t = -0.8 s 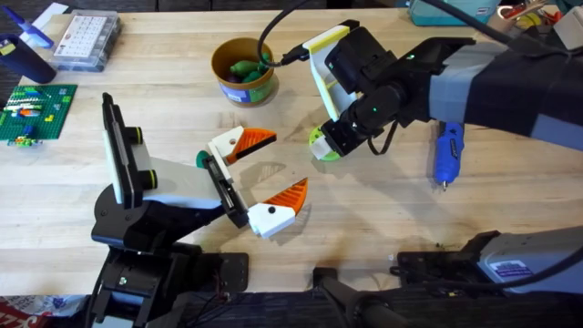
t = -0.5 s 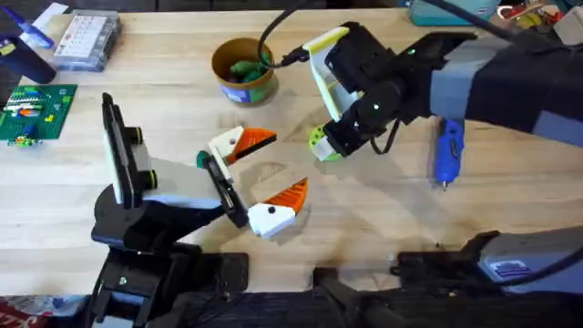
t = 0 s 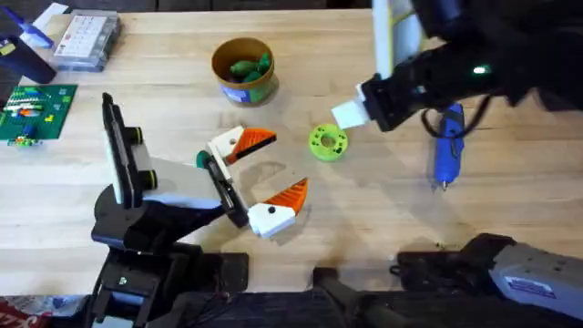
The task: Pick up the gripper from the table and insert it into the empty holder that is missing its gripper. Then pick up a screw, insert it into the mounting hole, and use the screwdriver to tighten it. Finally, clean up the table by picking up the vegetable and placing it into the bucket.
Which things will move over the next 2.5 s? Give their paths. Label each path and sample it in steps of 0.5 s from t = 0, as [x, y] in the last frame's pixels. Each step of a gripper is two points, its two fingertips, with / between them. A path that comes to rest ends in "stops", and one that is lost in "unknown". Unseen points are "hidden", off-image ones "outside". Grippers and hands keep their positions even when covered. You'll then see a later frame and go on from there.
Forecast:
right gripper: [359, 119]/[354, 107] [367, 133]/[364, 120] [349, 149]/[344, 137] [341, 155]/[336, 143] stops

